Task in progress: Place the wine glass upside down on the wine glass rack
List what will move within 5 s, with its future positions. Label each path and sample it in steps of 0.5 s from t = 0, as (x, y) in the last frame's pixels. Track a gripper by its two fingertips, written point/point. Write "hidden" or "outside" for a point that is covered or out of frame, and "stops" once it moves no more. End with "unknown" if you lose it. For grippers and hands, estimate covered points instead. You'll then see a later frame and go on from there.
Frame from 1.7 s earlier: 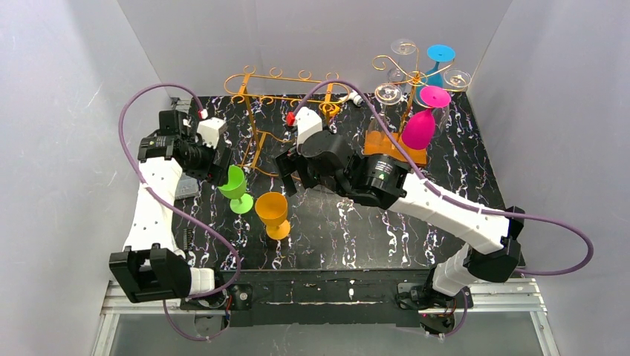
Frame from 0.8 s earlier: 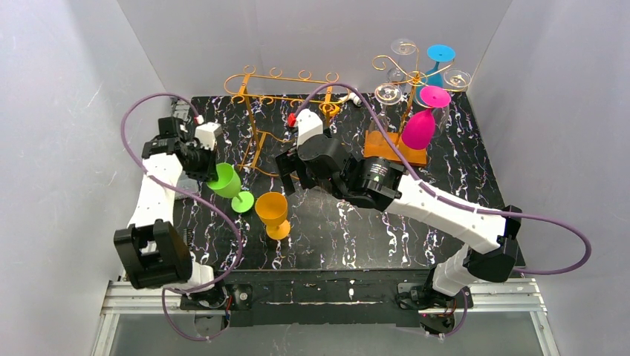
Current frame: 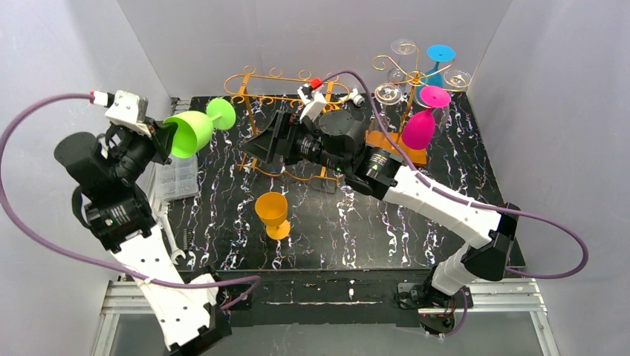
green wine glass: (197, 129) (203, 121) (208, 114) (223, 109) (262, 111) (279, 126) (278, 146) (266, 152) (262, 152) (262, 149) (273, 136)
robot's left gripper: (175, 123)/(175, 123) (159, 84)/(159, 84) (170, 88)/(170, 88) (187, 103)/(187, 103) (176, 95)/(214, 127) (186, 117)/(214, 135) (191, 122)/(215, 130) (217, 111)/(237, 145) (230, 112)/(243, 137) (237, 120)/(237, 120) (222, 98)/(243, 133)
robot's right gripper: (242, 145)/(265, 145) (237, 112)/(246, 120) (216, 95)/(214, 106) (205, 106)/(200, 115) (216, 109)/(220, 116) (262, 116)/(279, 116) (266, 156)/(289, 143) (260, 168)/(276, 147) (252, 174)/(266, 149) (251, 172)/(266, 148) (266, 170)/(284, 151)

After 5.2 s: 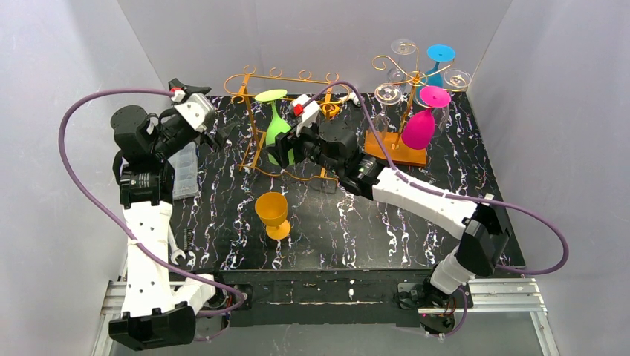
orange wine glass: (273, 213) (273, 213) (273, 213) (273, 213) (273, 213) (273, 213) (273, 213) (273, 213) (274, 213) (278, 207) (272, 156)
robot's left gripper: (211, 91)/(238, 120) (201, 88)/(232, 111) (201, 89)/(231, 111) (202, 90)/(232, 113) (202, 91)/(232, 114) (203, 92)/(233, 114) (200, 93)/(230, 112) (204, 115)/(234, 132) (211, 142)/(239, 159) (225, 152)/(248, 169) (234, 159)/(253, 173)
robot's right gripper: (267, 146)/(288, 130) (261, 149)/(281, 134) (260, 143)/(279, 129) (261, 140)/(281, 127) (258, 144)/(281, 128) (261, 144)/(284, 130) (266, 173)/(290, 154) (276, 203)/(296, 189) (285, 205)/(286, 204) (292, 160)/(293, 159) (291, 139)/(291, 138)

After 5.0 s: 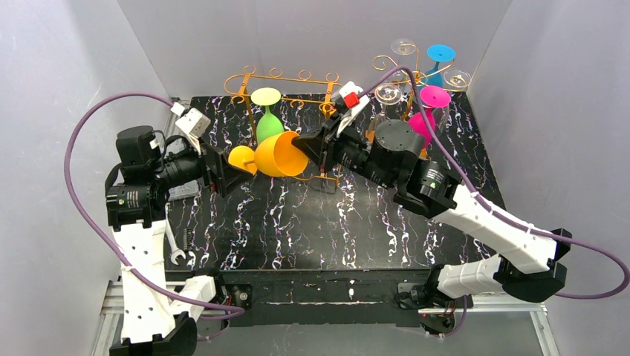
orange wine glass: (273, 156) (270, 157) (264, 165) (255, 176) (251, 179) (251, 184) (252, 185) (259, 182) (303, 162) (307, 147) (301, 134)
robot's left gripper: (232, 158)/(252, 174) (243, 165)/(247, 168) (234, 151)/(234, 151) (224, 143)/(224, 143) (223, 138)/(223, 138) (228, 144)/(228, 144) (230, 146)/(230, 146) (218, 126)/(239, 161) (222, 134)/(245, 159) (215, 133)/(241, 154) (213, 133)/(240, 154)
robot's right gripper: (293, 139)/(294, 138) (292, 136)/(293, 136) (277, 165)/(301, 140) (281, 201)/(298, 175) (280, 210)/(294, 181) (246, 194)/(259, 168) (243, 207)/(253, 184) (260, 201)/(272, 180) (301, 169)/(319, 156) (292, 154)/(309, 143) (287, 143)/(304, 134)

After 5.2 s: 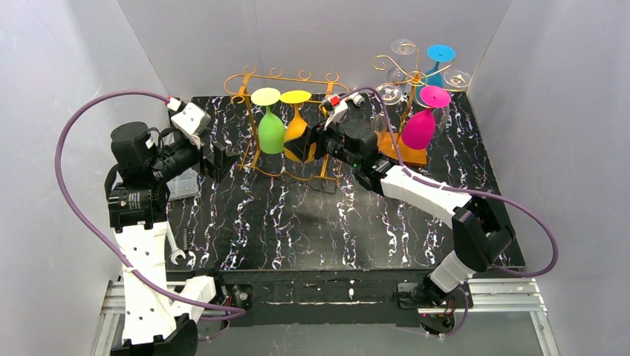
robot's left gripper: (212, 132)/(239, 153) (212, 132)/(239, 153) (212, 134)/(239, 156) (213, 133)/(239, 156) (212, 133)/(239, 155) (212, 135)/(238, 155) (213, 159)/(239, 172) (216, 180)/(241, 187) (220, 179)/(244, 183) (224, 174)/(246, 174) (226, 179)/(248, 180)
robot's right gripper: (286, 142)/(303, 134) (286, 143)/(303, 136) (288, 138)/(305, 132) (288, 135)/(305, 130) (286, 138)/(306, 132) (295, 153)/(317, 145) (343, 168)/(371, 163) (407, 182)/(434, 191) (441, 185)/(465, 201) (436, 182)/(460, 196) (429, 174)/(455, 185)

